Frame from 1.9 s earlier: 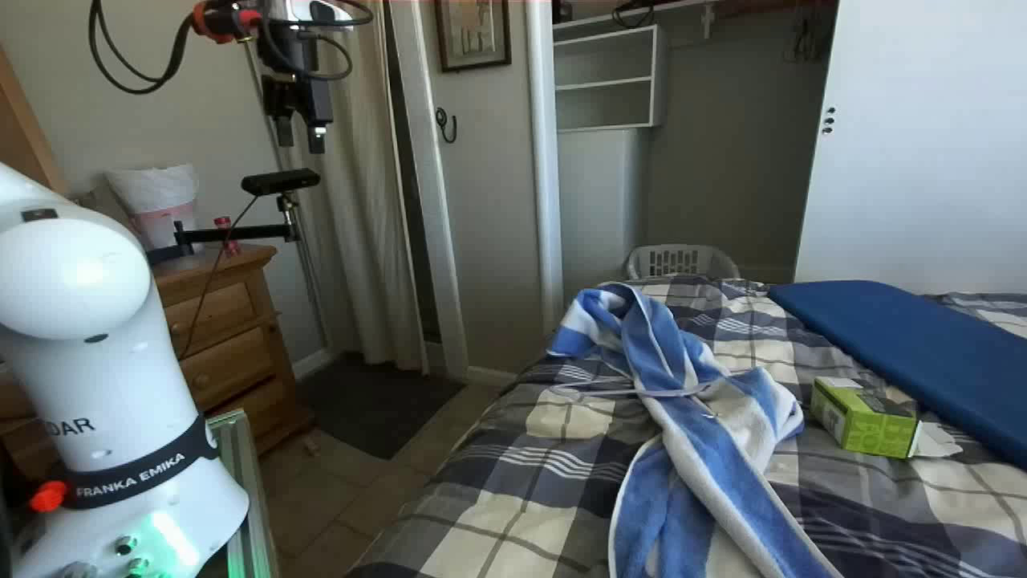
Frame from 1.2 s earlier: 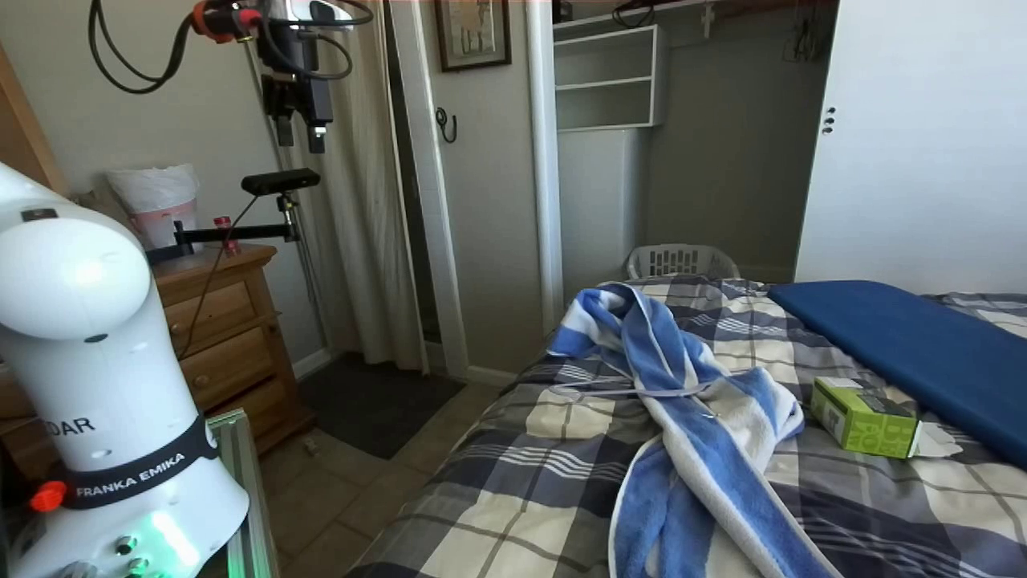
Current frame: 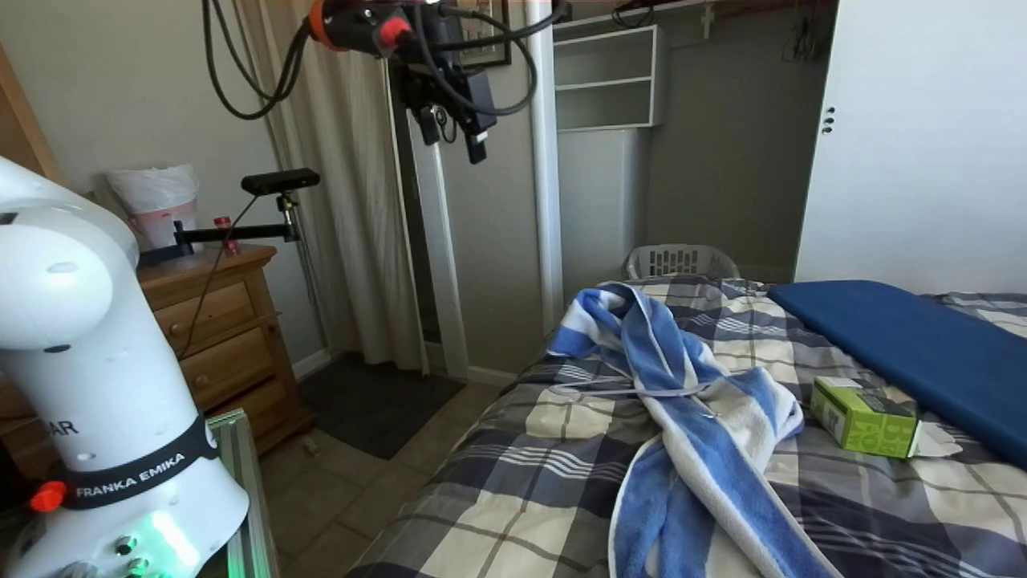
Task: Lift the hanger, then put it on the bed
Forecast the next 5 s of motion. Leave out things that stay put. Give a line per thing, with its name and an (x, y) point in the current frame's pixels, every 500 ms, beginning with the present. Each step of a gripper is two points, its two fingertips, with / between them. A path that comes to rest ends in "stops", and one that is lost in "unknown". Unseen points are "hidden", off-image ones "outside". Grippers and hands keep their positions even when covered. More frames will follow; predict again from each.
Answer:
gripper: (479, 161)/(438, 145) (501, 169)/(457, 150) (530, 166)/(488, 143) (610, 208)/(581, 165) (642, 289)/(630, 242) (661, 321)/(651, 274) (664, 342)/(655, 294) (684, 400)/(676, 347) (703, 412)/(694, 360) (706, 418)/(698, 365) (705, 421)/(700, 368)

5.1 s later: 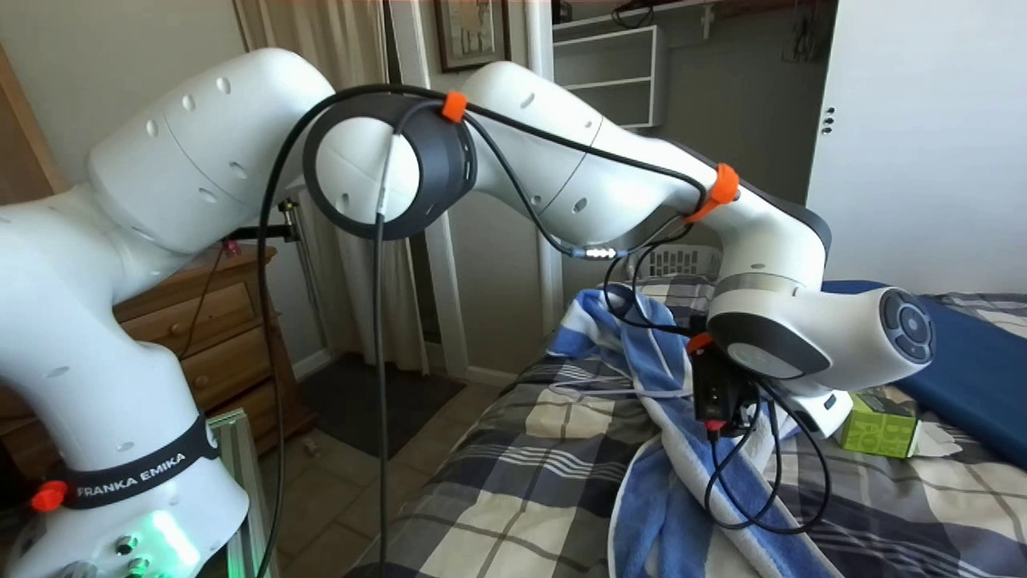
lavender clothes hanger: (658, 389) (658, 389) (658, 389) (658, 387) (660, 382) (661, 379) (661, 376) (662, 373) (668, 369) (679, 381) (688, 397)
gripper: (703, 422)/(699, 369) (703, 426)/(700, 373) (698, 425)/(695, 372) (700, 422)/(696, 369) (711, 408)/(701, 356) (706, 393)/(700, 363) (702, 378)/(702, 375) (705, 369)/(705, 368) (706, 349)/(706, 347) (708, 361)/(707, 360) (720, 373)/(720, 371)

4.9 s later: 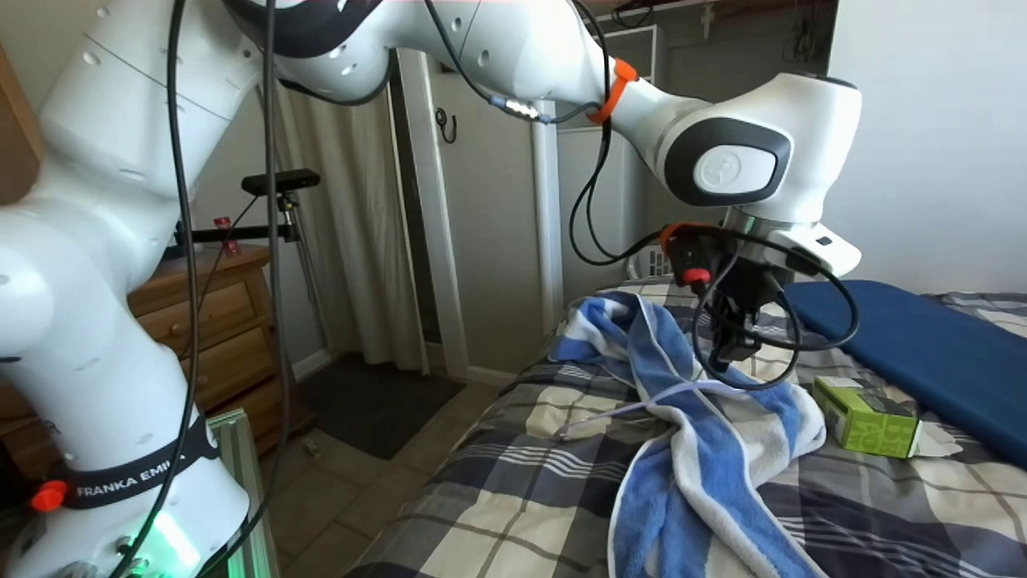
lavender clothes hanger: (687, 397) (695, 398) (691, 360) (657, 298) (605, 223) (548, 144) (505, 86) (499, 78) (510, 56) (535, 19) (562, 4)
blue and white striped towel: (696, 438) (698, 437) (697, 430) (700, 414) (670, 383) (631, 349) (585, 306) (582, 301) (585, 288) (597, 255) (615, 221)
gripper: (718, 372)/(717, 371) (727, 354)/(727, 353) (719, 286)/(718, 285) (675, 205)/(675, 204) (615, 124)/(615, 124) (552, 38)/(552, 38) outside outside outside outside outside

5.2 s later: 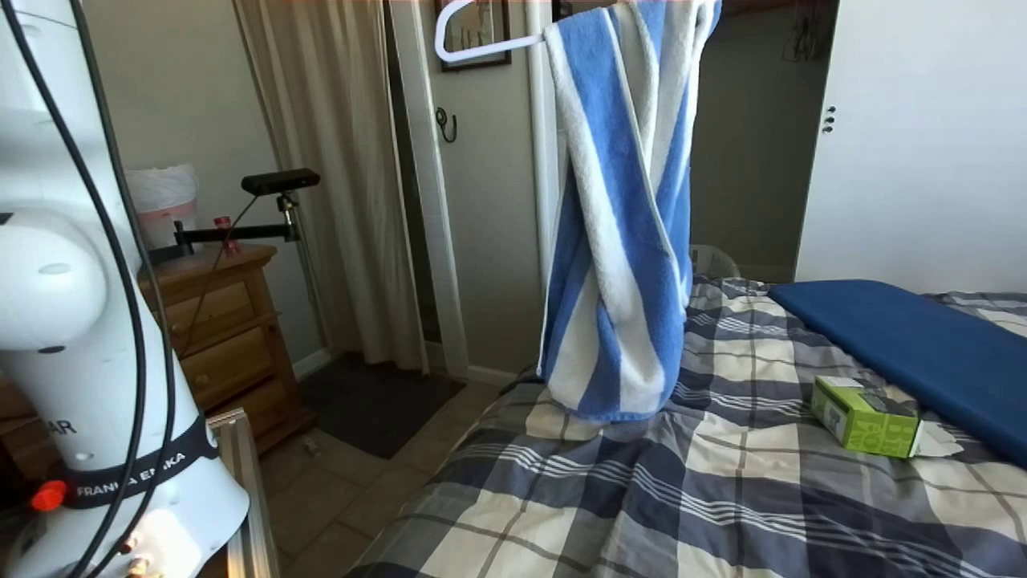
lavender clothes hanger: (575, 3) (588, 2) (600, 2) (643, 19) (670, 57) (689, 98) (701, 160) (694, 213) (700, 228) (758, 297) (791, 428)
blue and white striped towel: (623, 209) (636, 183) (639, 177) (656, 221) (675, 259) (691, 287) (706, 320) (702, 349) (706, 358) (738, 388) (763, 450)
gripper: outside outside outside outside outside outside (756, 63)/(757, 62) (748, 144)/(749, 143) (747, 144)/(748, 144) (812, 214)/(814, 214) (858, 376)/(860, 376)

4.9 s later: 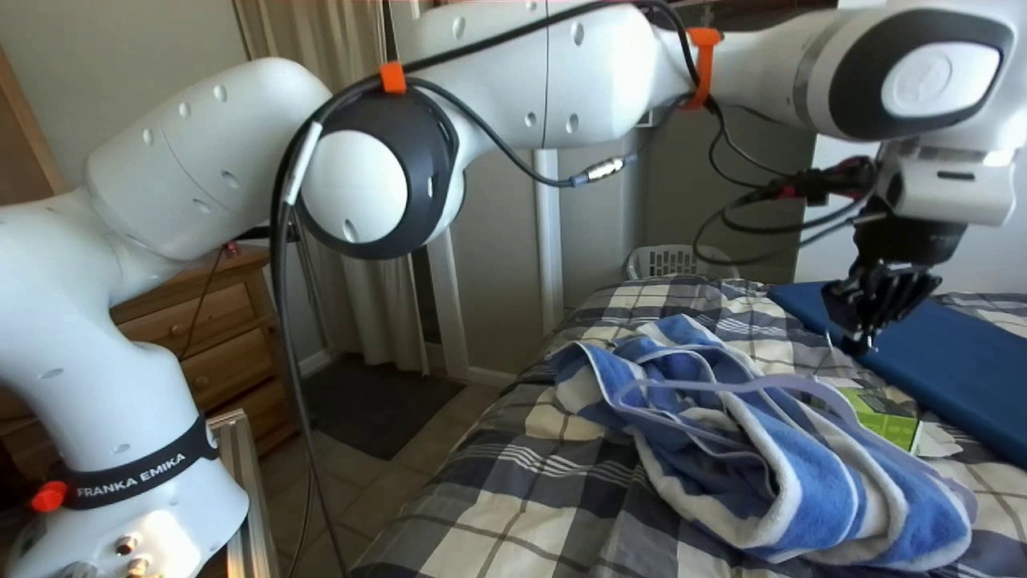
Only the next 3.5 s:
lavender clothes hanger: (786, 421) (818, 474) (812, 498) (785, 525) (767, 530) (793, 563) (808, 564) (810, 564)
gripper: (854, 355)/(856, 355) (884, 473)/(887, 473) outside outside outside outside outside (912, 443)/outside

